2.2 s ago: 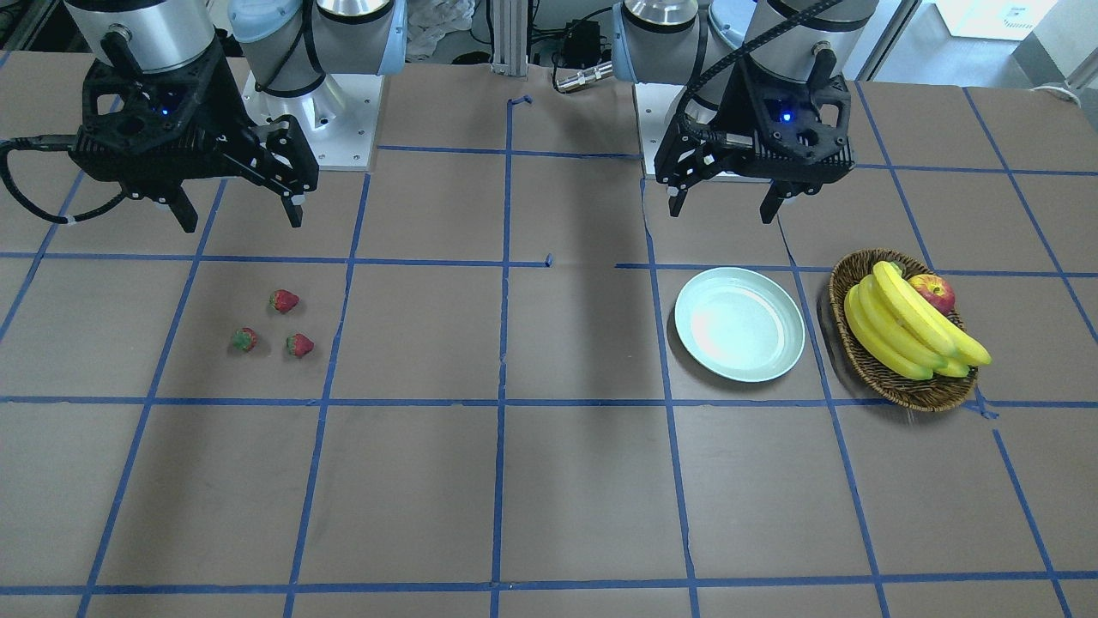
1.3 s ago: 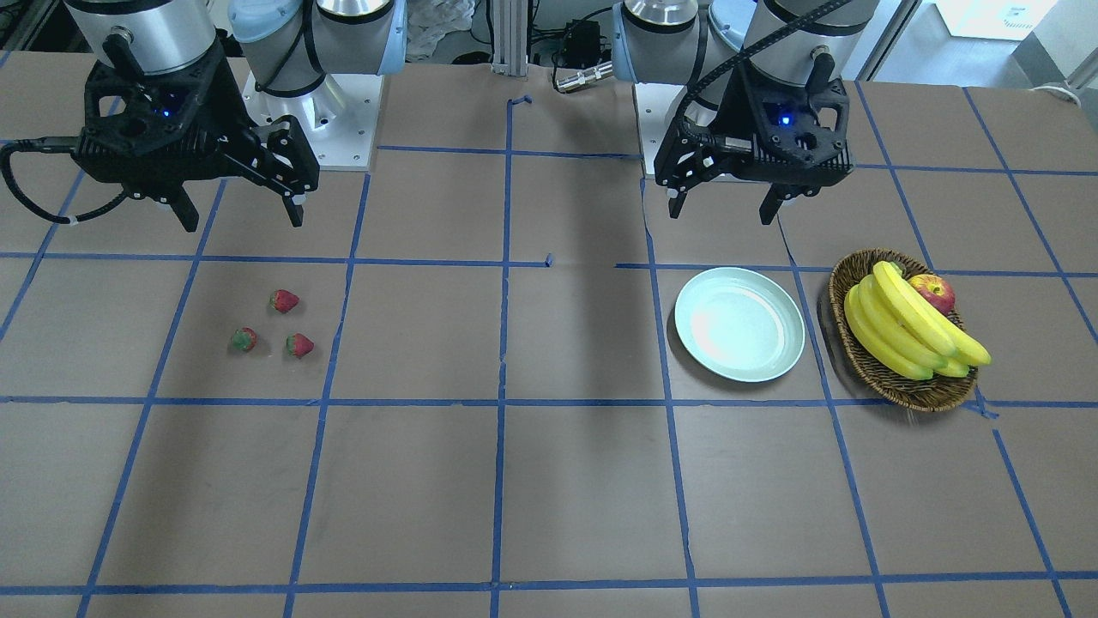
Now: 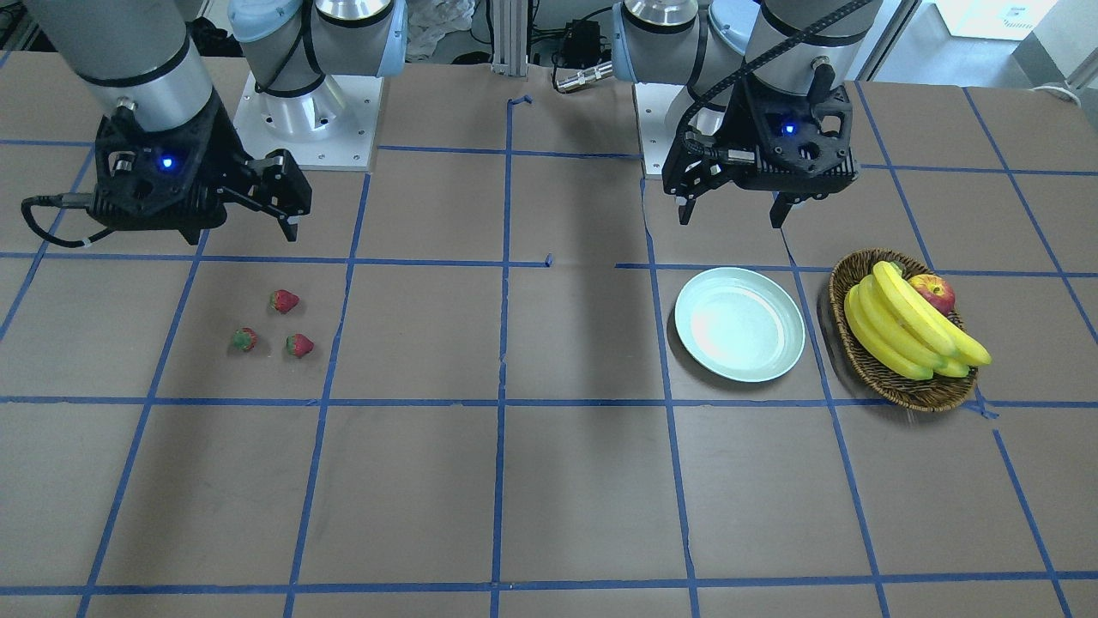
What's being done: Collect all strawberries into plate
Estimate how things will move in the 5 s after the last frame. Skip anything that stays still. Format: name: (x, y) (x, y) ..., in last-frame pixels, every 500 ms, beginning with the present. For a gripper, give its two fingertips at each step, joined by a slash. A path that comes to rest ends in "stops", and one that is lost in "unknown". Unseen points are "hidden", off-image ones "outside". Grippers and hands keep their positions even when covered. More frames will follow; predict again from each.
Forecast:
red strawberry with green cap: (244, 340) (244, 340) (244, 340) (244, 340) (244, 340) (279, 342) (346, 347) (413, 352) hidden hidden hidden
robot's right gripper: (286, 239)/(198, 241) (217, 305)/(141, 295) (237, 346)/(172, 334) (271, 338)/(214, 328) (268, 341)/(216, 333) (251, 344)/(230, 341) (246, 370)/(224, 366) (393, 361)/(371, 356) (516, 350)/(496, 346) (527, 354)/(507, 349) (526, 361)/(468, 350)

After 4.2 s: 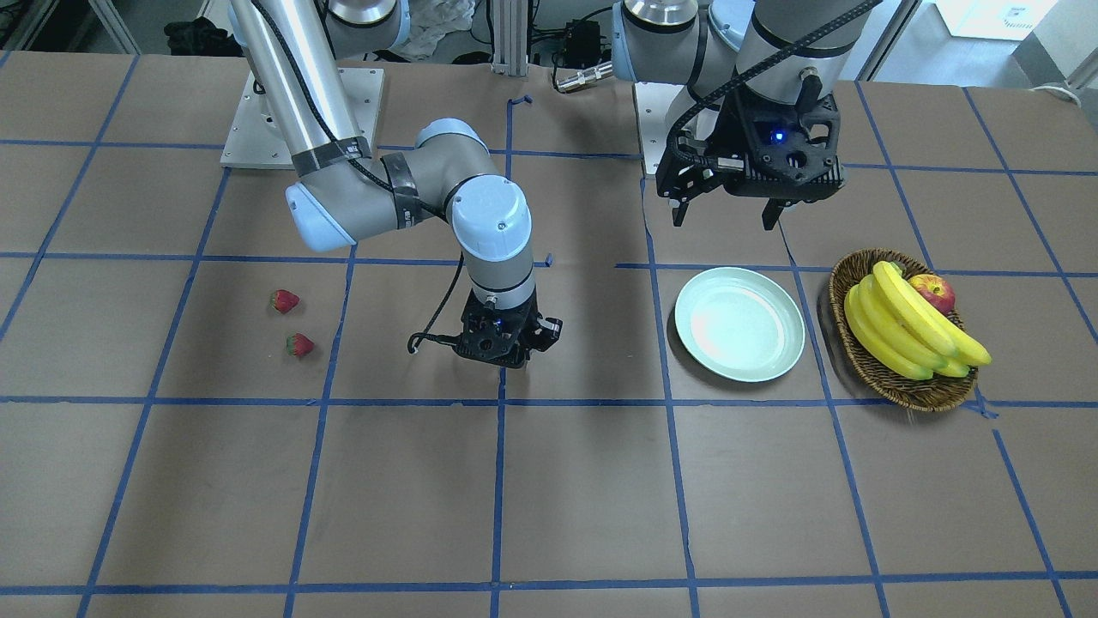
red strawberry: (299, 345) (299, 345) (299, 345) (299, 345) (299, 345) (299, 345) (300, 360) (384, 357) hidden hidden hidden
robot's right gripper: (526, 351)/(506, 347) (533, 357)/(500, 350) (485, 363)/(425, 351) (350, 361)/(288, 357) (319, 349)/(259, 347) (325, 337)/(271, 338) (311, 352)/(288, 353) (383, 364)/(360, 363) (505, 338)/(482, 336) (568, 338)/(546, 337) (582, 336)/(548, 335)

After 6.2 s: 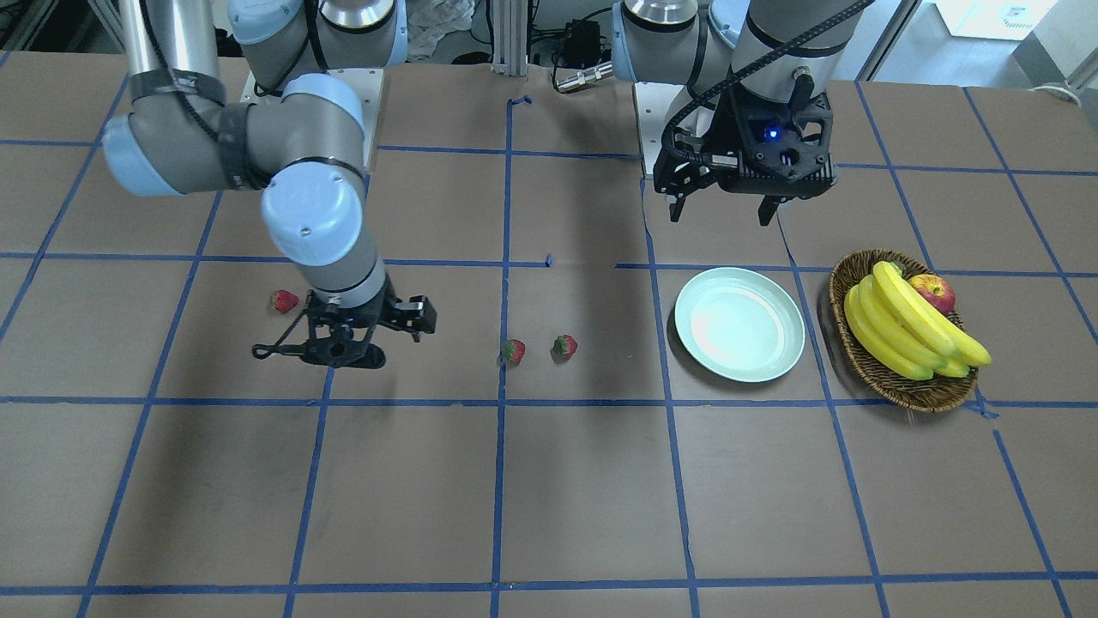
red strawberry: (283, 300) (283, 300) (283, 300) (283, 300) (283, 303) (348, 310) (428, 318) hidden hidden hidden hidden
robot's right gripper: (406, 333)/(343, 329) (319, 308)/(258, 312) (319, 303)/(261, 308) (311, 303)/(267, 306) (298, 305)/(274, 307) (314, 330)/(289, 332) (428, 326)/(403, 326) (553, 328)/(529, 329) (607, 340)/(583, 342) (619, 339)/(595, 341) (638, 334)/(582, 338)

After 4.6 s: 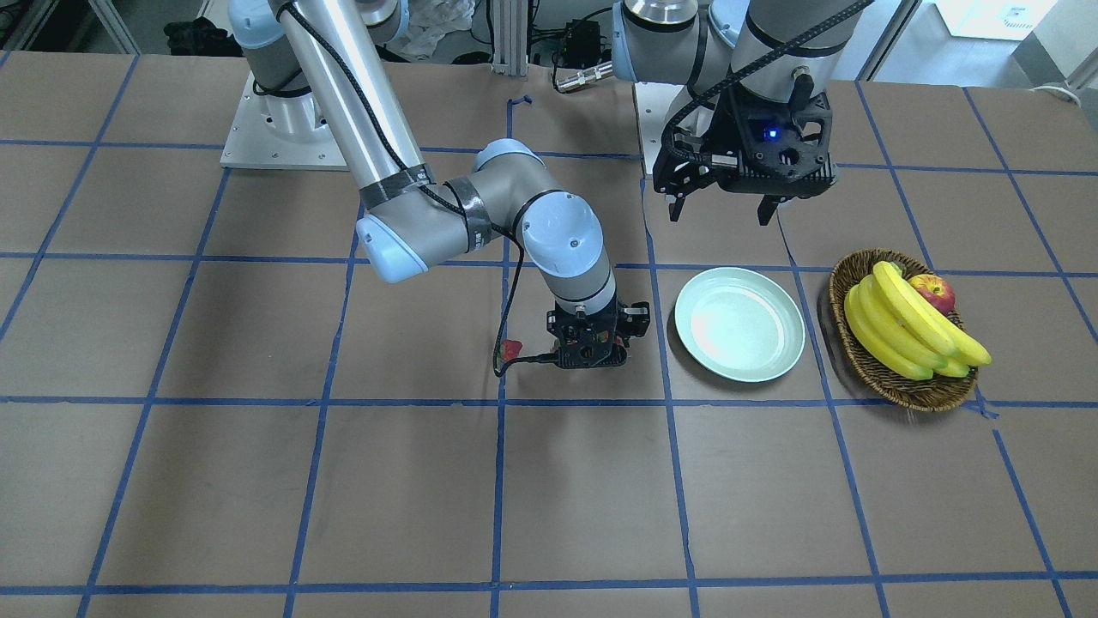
robot's left gripper: (757, 220)/(677, 218) (757, 220)/(676, 218) (758, 220)/(677, 218) (760, 218)/(679, 216) (761, 218)/(679, 216) (762, 219)/(680, 216) (754, 229)/(674, 227) (685, 300)/(617, 296) (651, 333)/(597, 330) (643, 340)/(596, 338) (630, 350)/(609, 349)
robot's right gripper: (621, 339)/(593, 341) (639, 332)/(581, 337) (589, 321)/(526, 321) (456, 299)/(384, 299) (346, 257)/(260, 259) (326, 232)/(234, 235) stops

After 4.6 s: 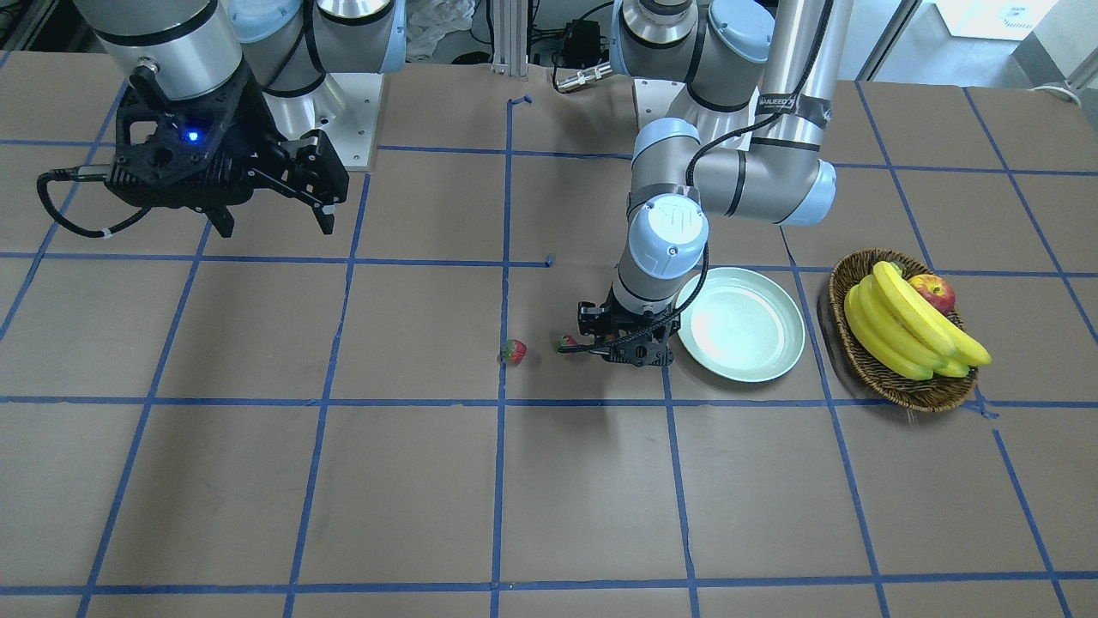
robot's left gripper: (640, 342)/(599, 339) (633, 351)/(611, 350) (682, 334)/(659, 333) (713, 309)/(692, 306) (715, 323)/(672, 322) (648, 335)/(595, 335) (597, 350)/(553, 352) (583, 355)/(559, 356) (639, 358)/(619, 359) (733, 337)/(713, 336) (737, 329)/(695, 329)

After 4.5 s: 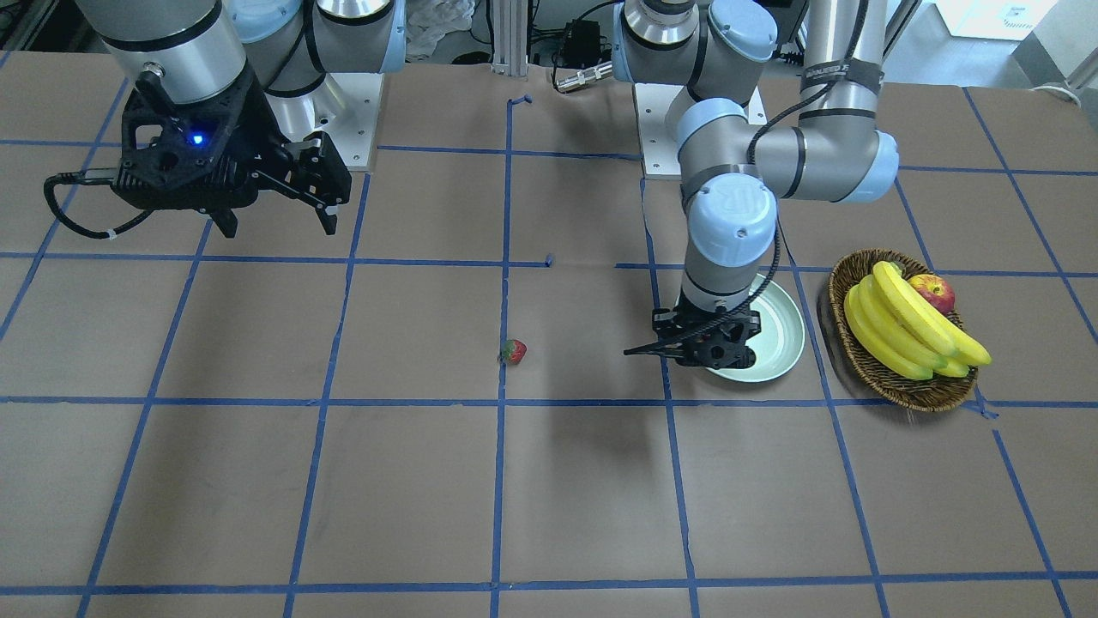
robot's left gripper: (732, 338)/(712, 338) (738, 328)/(698, 328) (647, 343)/(593, 348) (557, 343)/(505, 348) (542, 351)/(498, 356) (535, 362)/(498, 366) (526, 361)/(511, 362) (617, 348)/(601, 349) (725, 319)/(711, 318) (772, 306)/(758, 305) (771, 317)/(712, 315)

